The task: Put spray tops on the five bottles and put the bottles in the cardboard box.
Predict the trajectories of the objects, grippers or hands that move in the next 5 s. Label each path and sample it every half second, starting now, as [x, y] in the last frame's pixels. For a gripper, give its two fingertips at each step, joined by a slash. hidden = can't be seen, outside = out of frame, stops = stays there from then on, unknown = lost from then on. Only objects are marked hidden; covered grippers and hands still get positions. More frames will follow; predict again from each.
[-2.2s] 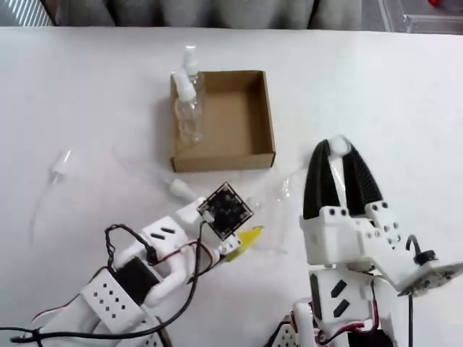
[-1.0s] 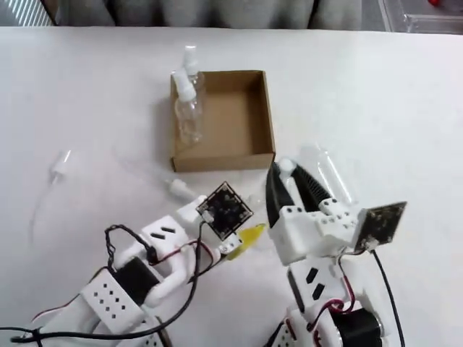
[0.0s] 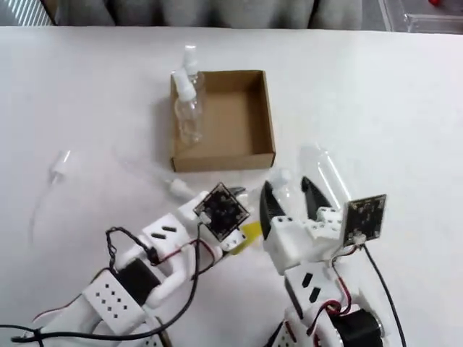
white spray top: [278, 180] [265, 187] [265, 186] [265, 184] [212, 131] [177, 106] [194, 113] [202, 123] [198, 124] [200, 121] [211, 136]
clear plastic bottle: [233, 215] [233, 215] [233, 215] [233, 215] [208, 177] [196, 150] [207, 158] [212, 170] [210, 171] [212, 168] [216, 182]
left gripper: [245, 189]/[269, 218] [245, 189]/[271, 215] [245, 189]/[271, 215] [245, 188]/[271, 215] [198, 150]/[237, 160] [173, 133]/[215, 128] [189, 139]/[229, 137] [195, 148]/[237, 151] [192, 148]/[234, 150] [194, 144]/[237, 145] [200, 157]/[243, 163]
right gripper: [266, 181]/[305, 176] [294, 171]/[302, 171] [313, 147]/[318, 148] [283, 166]/[288, 167] [305, 163]/[311, 164] [236, 192]/[241, 191] [216, 204]/[221, 202] [221, 202]/[226, 200] [226, 202]/[231, 201] [216, 210]/[221, 208] [211, 226]/[218, 215]

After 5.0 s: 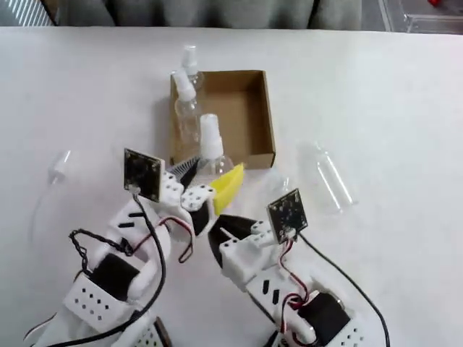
white spray top: [211, 136] [194, 129] [177, 122] [161, 116] [167, 111] [173, 109] [172, 107] [170, 106] [171, 106] [178, 106] [181, 106]
clear plastic bottle: [216, 182] [205, 167] [194, 151] [183, 136] [187, 135] stops
left gripper: [200, 157]/[243, 163] [184, 143]/[228, 146] [169, 129]/[212, 128] [153, 116]/[197, 111] [160, 113]/[200, 110] [167, 115]/[203, 112] [167, 115]/[203, 111] [165, 114]/[201, 110] [165, 114]/[201, 110] [169, 117]/[203, 114] [170, 119]/[204, 116]
right gripper: [211, 226]/[218, 215] [216, 219]/[222, 211] [221, 212]/[227, 207] [226, 205]/[231, 204] stops

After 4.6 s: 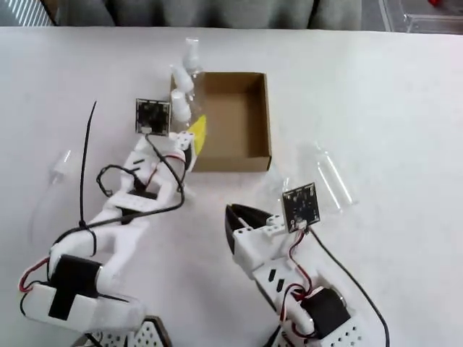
left gripper: [170, 118]/[204, 115] [171, 119]/[205, 116] [171, 121]/[208, 120] [173, 124]/[214, 126] [174, 127]/[219, 132] [160, 151]/[207, 162] [147, 174]/[195, 192] [145, 190]/[185, 219] [160, 196]/[180, 243] [166, 193]/[178, 248] [169, 169]/[180, 218]
right gripper: [226, 205]/[231, 204] [226, 205]/[231, 204] [226, 205]/[231, 204] [226, 205]/[231, 204] [226, 205]/[231, 204] [231, 202]/[236, 201] [235, 198]/[240, 197] [238, 196]/[243, 195] stops

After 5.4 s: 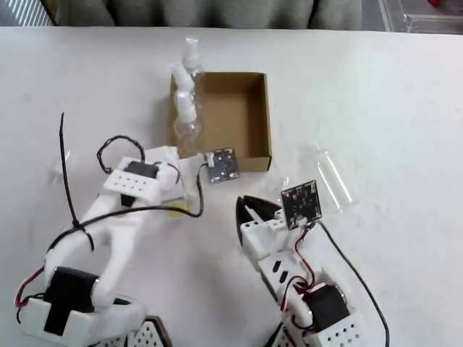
left gripper: [172, 165]/[183, 213] [176, 171]/[185, 221] [176, 171]/[186, 219] [173, 172]/[185, 218] [170, 174]/[189, 219] [176, 177]/[189, 217] [181, 180]/[188, 215] [181, 182]/[189, 212] [176, 185]/[192, 209] [171, 183]/[185, 191] [166, 180]/[179, 186]
right gripper: [239, 197]/[244, 195] [239, 197]/[244, 196] [239, 197]/[244, 196] [239, 197]/[244, 196] [239, 197]/[244, 196] [239, 197]/[244, 196] [239, 197]/[244, 196] [239, 197]/[244, 196] [248, 193]/[253, 192] [282, 181]/[289, 179] [295, 186]/[305, 180]

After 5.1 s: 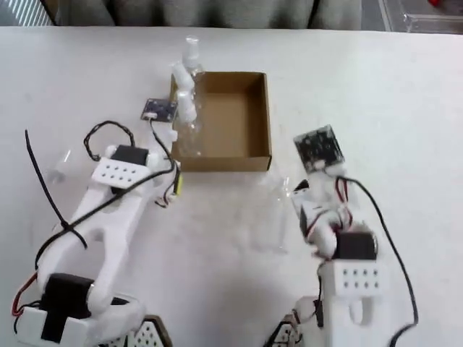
white spray top: hidden hidden hidden hidden hidden hidden hidden [125, 128] [125, 99] [131, 88] [138, 93]
clear plastic bottle: hidden [328, 178] [329, 178] [334, 177] [346, 175] hidden hidden [289, 193] [261, 202] [243, 216] [239, 220]
left gripper: [165, 179]/[178, 185] [165, 179]/[178, 185] [165, 179]/[178, 185] [165, 179]/[177, 186] [165, 179]/[177, 186] [165, 179]/[177, 186] [156, 174]/[169, 180] [123, 140]/[139, 143] [117, 88]/[136, 84] [120, 75]/[139, 68] [123, 82]/[144, 71]
right gripper: [297, 187]/[308, 180] [311, 158]/[336, 153] [311, 164]/[344, 157] [312, 174]/[349, 166] [323, 170]/[360, 166] [336, 185]/[371, 184] [307, 195]/[344, 190] [267, 199]/[302, 185] [238, 206]/[272, 188] [220, 213]/[251, 193] [213, 220]/[245, 197]

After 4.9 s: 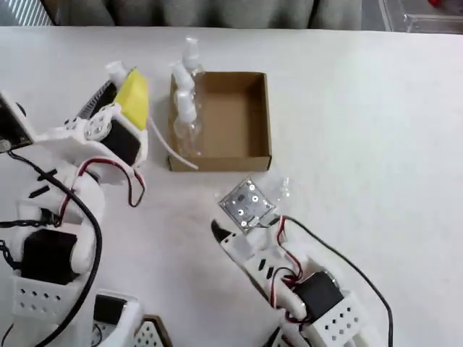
white spray top: [130, 90] [169, 104] [171, 106] [169, 109] [165, 108] [163, 110] [172, 117] [208, 139] [233, 157] [239, 164] [244, 168]
clear plastic bottle: [239, 220] [239, 220] [239, 220] [239, 220] [239, 220] [239, 220] [239, 220] [239, 220] [243, 220] [249, 217] [253, 215]
left gripper: [114, 79]/[135, 68] [156, 93]/[176, 85] [158, 95]/[179, 87] [157, 100]/[177, 92] [151, 99]/[173, 91] [148, 101]/[170, 93] [158, 108]/[179, 101] [197, 130]/[218, 128] [224, 149]/[246, 152] [231, 154]/[253, 159] [236, 159]/[258, 165]
right gripper: [213, 220]/[245, 197] [213, 220]/[245, 197] [213, 220]/[245, 197] [213, 220]/[245, 197] [213, 220]/[245, 197] [213, 220]/[245, 197] [213, 220]/[245, 197] [213, 221]/[245, 196] [217, 222]/[249, 195] [226, 218]/[255, 191] [232, 215]/[260, 187]

